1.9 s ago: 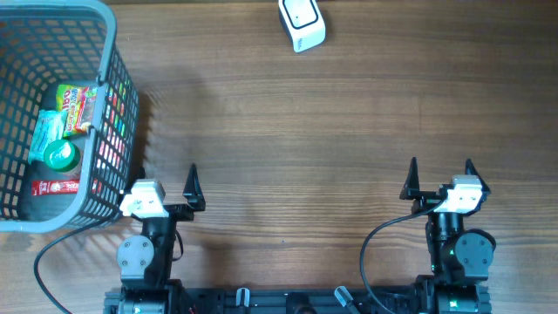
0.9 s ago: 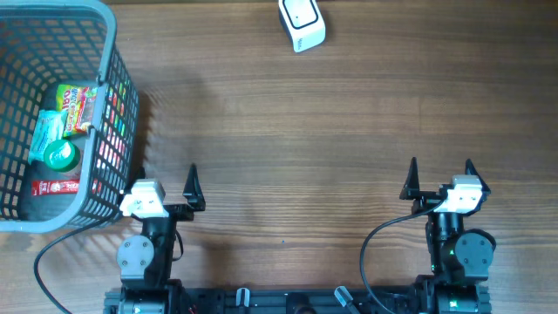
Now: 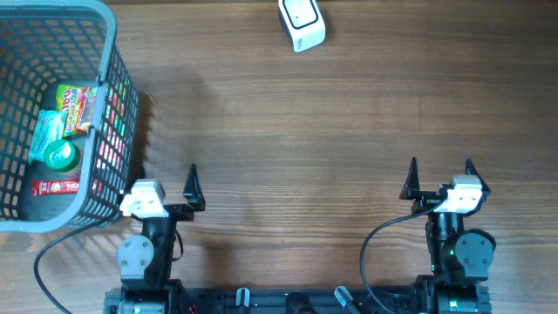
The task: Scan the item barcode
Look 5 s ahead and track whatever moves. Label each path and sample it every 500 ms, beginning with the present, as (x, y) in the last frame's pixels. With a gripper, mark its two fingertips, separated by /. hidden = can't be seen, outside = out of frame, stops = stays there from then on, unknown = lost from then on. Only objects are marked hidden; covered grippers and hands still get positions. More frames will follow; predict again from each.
robot's left gripper: (146, 167)/(192, 165) (169, 163)/(214, 173) (173, 147)/(218, 157) (167, 121)/(212, 120) (18, 116)/(69, 75) outside/(35, 113) (16, 156)/(61, 129) (49, 169)/(87, 145) (49, 165)/(88, 143) (53, 163)/(91, 142) (66, 167)/(102, 147)

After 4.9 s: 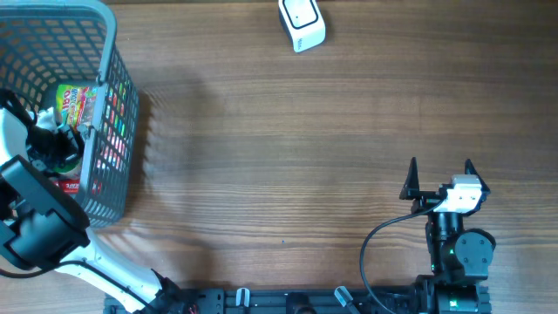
small jar with green lid: (65, 159) (66, 159) (49, 111) (151, 65) (279, 95) (333, 136) (349, 145) stops
robot's left gripper: (64, 169)/(101, 149) (76, 162)/(98, 150) (33, 119)/(58, 103) (97, 20)/(119, 20) (307, 95)/(332, 109) (314, 140)/(340, 134) (332, 146)/(371, 137) (200, 31)/(270, 41) outside/(22, 78) (89, 146)/(105, 110) (94, 127)/(94, 127)

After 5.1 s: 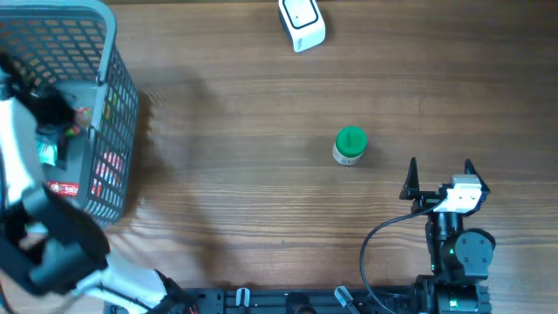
colourful Haribo bag: (87, 117) (93, 124) (98, 129) (98, 127) (163, 133) (228, 138) (281, 143) (285, 150) (288, 154) stops
robot's left gripper: (70, 113)/(70, 113) outside/(12, 65) (79, 162)/(97, 124) (102, 131)/(102, 130) (31, 115)/(31, 115) (136, 74)/(136, 74) (279, 145)/(279, 145) (284, 118)/(289, 119) (77, 77)/(136, 48) (31, 180)/(38, 129) (90, 188)/(102, 149)

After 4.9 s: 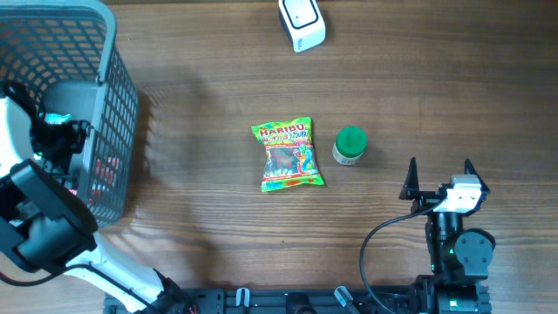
small pink and white box: (105, 169) (105, 169) (104, 132) (136, 122) (213, 160) (245, 173) stops
red stick sachet: (64, 189) hidden hidden (65, 191) (65, 191) (65, 191) (65, 191) (65, 191) (65, 191) (65, 190) (48, 164)
robot's left gripper: (82, 185)/(95, 146) (102, 188)/(110, 159) (33, 130)/(39, 103) (164, 113)/(185, 96) (227, 165)/(248, 157) (236, 158)/(263, 125) (11, 104)/(39, 41) (26, 183)/(36, 135) (70, 210)/(77, 169) (71, 207)/(76, 173) (72, 179)/(72, 179)

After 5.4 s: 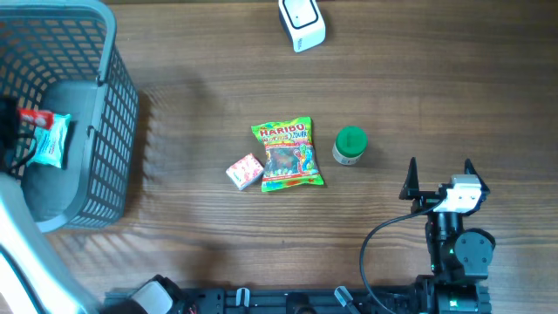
red stick sachet: (16, 113) (173, 80) (225, 112) (246, 125) stops
light teal wipes packet: (49, 140) (49, 140) (49, 140) (49, 140) (49, 140) (49, 140) (49, 140) (56, 131) (90, 91) (124, 50) (301, 101)
robot's left gripper: (6, 109)/(6, 109) (180, 82)/(180, 82) (233, 123)/(233, 123) (234, 127)/(260, 111) (44, 91)/(80, 40) (44, 168)/(48, 123) (62, 169)/(65, 128) (53, 165)/(56, 124) (57, 145)/(57, 145) (46, 72)/(46, 72) (302, 117)/(303, 117)

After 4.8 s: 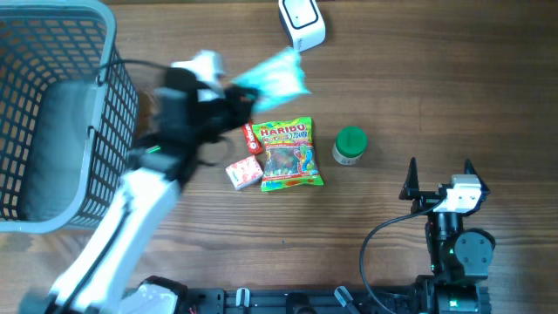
light teal wipes packet: (271, 81) (320, 112) (328, 114) stops
robot's left gripper: (260, 93)/(260, 93) (309, 118)/(309, 118) (251, 68)/(293, 59) outside outside/(77, 13) outside/(11, 170) outside/(25, 239) outside/(54, 247) outside/(59, 230) (47, 218)/(111, 201) (107, 166)/(157, 160)

